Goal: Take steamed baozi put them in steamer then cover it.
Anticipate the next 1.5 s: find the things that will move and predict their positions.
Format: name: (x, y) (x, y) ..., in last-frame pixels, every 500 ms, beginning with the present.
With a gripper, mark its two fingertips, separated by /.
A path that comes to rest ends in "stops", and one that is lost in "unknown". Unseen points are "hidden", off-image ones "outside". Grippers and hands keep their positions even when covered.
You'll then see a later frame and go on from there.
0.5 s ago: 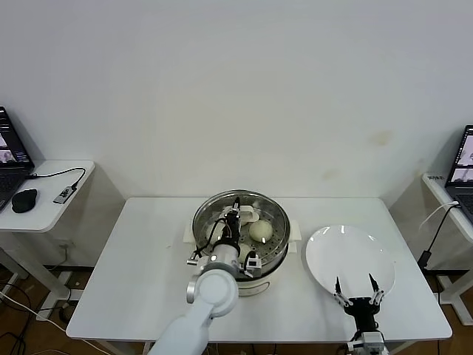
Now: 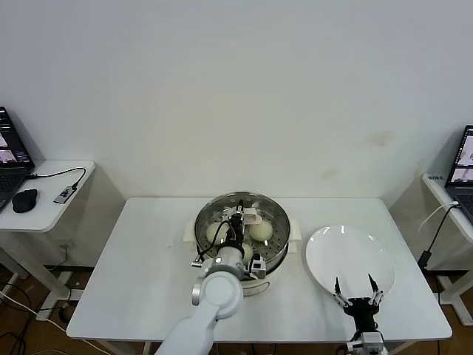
robot's left gripper: (246, 200)/(246, 202) (245, 199)/(246, 208) (230, 201)/(237, 223) (173, 245)/(201, 263)
robot's right gripper: (368, 276)/(338, 278) (367, 277)/(336, 279) (365, 277)/(335, 279) (357, 276)/(327, 280)

